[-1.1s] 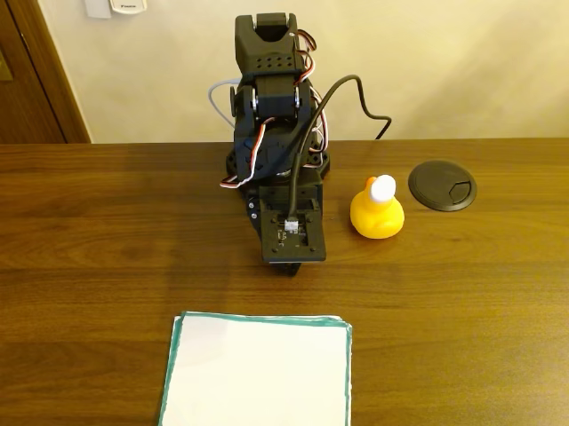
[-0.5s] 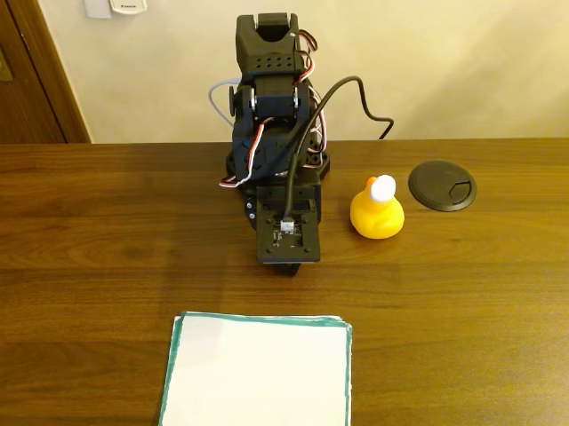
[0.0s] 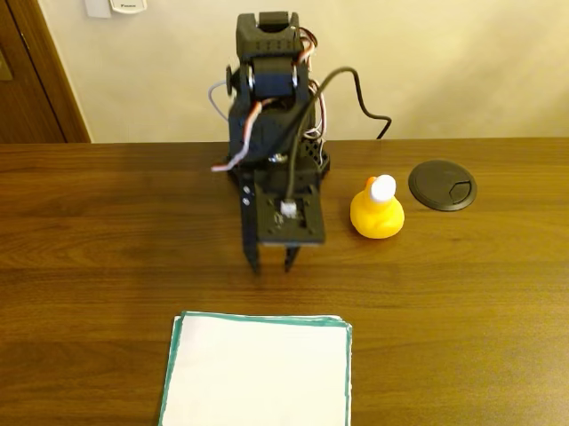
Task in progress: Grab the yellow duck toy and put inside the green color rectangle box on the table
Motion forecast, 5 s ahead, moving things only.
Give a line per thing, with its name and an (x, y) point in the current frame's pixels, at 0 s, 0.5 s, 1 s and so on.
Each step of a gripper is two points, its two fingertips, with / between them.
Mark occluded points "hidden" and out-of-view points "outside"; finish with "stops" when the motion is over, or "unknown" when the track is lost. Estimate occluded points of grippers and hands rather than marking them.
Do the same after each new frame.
yellow rubber duck: (377, 209) (377, 209) (377, 209) (377, 209) (378, 204) (382, 190) (386, 176) (306, 223) (257, 290) (267, 342) (259, 357)
gripper: (284, 274)/(266, 274) (281, 227)/(211, 229) (379, 191)/(322, 221) (426, 148)/(378, 191) (399, 183)/(355, 223) (402, 201)/(365, 235) (399, 171)/(376, 186) (317, 231)/(288, 237) (260, 330)/(231, 334) (296, 360)/(268, 366) (290, 347)/(213, 360)

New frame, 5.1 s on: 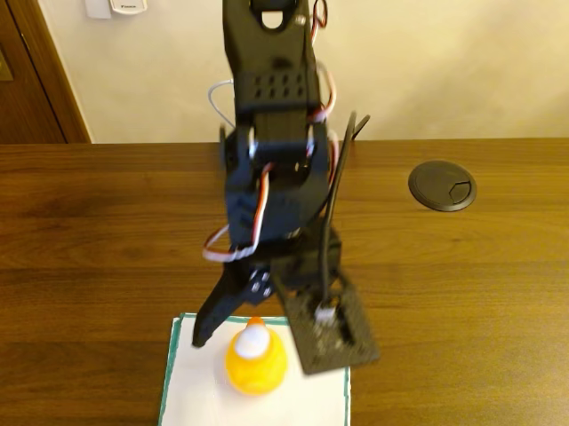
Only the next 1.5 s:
gripper: (297, 337)/(218, 349) (309, 264)/(308, 264) (282, 260)/(282, 260) (288, 268)/(287, 268)

